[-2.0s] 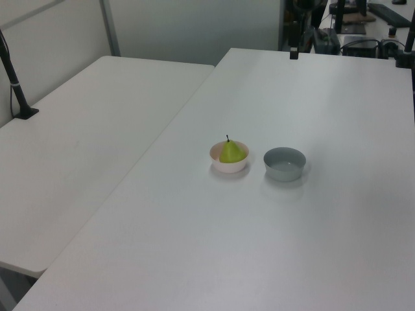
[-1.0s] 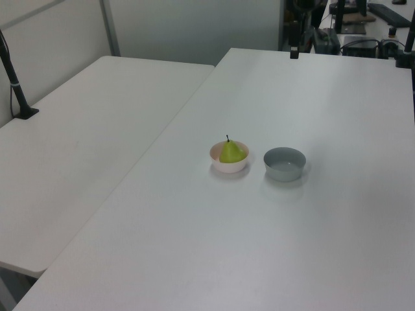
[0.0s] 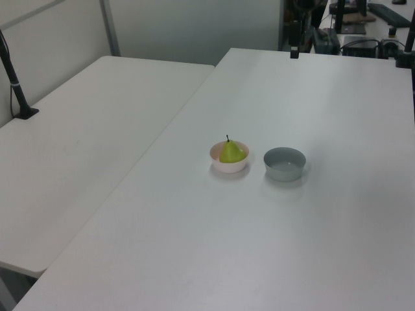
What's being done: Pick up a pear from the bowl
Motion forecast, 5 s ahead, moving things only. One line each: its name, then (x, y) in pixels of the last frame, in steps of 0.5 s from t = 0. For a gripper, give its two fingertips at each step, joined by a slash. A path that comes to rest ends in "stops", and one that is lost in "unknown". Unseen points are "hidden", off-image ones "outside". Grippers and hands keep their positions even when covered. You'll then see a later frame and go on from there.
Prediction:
gripper: (300, 46)/(294, 59) (286, 47)/(280, 59) (259, 74)/(252, 87) (248, 108)/(241, 124) (239, 130)/(234, 147) (236, 138)/(231, 156) (237, 144)/(233, 161) (233, 145)/(230, 161) (232, 145)/(230, 159) (232, 144)/(229, 158) (232, 142)/(229, 154)

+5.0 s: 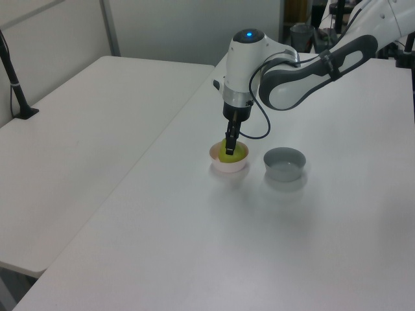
green pear: (231, 152) (233, 149) (235, 130) (245, 101) (254, 84) (252, 96) (250, 105) (250, 111) stops
gripper: (232, 142)/(229, 154) (233, 140)/(231, 151) (236, 121)/(233, 132) (246, 92)/(243, 103) (257, 71)/(254, 80) (255, 88)/(251, 97) (252, 96)/(249, 104) (252, 102)/(249, 111) (253, 95)/(248, 110) (260, 70)/(253, 85) (280, 57)/(274, 72)

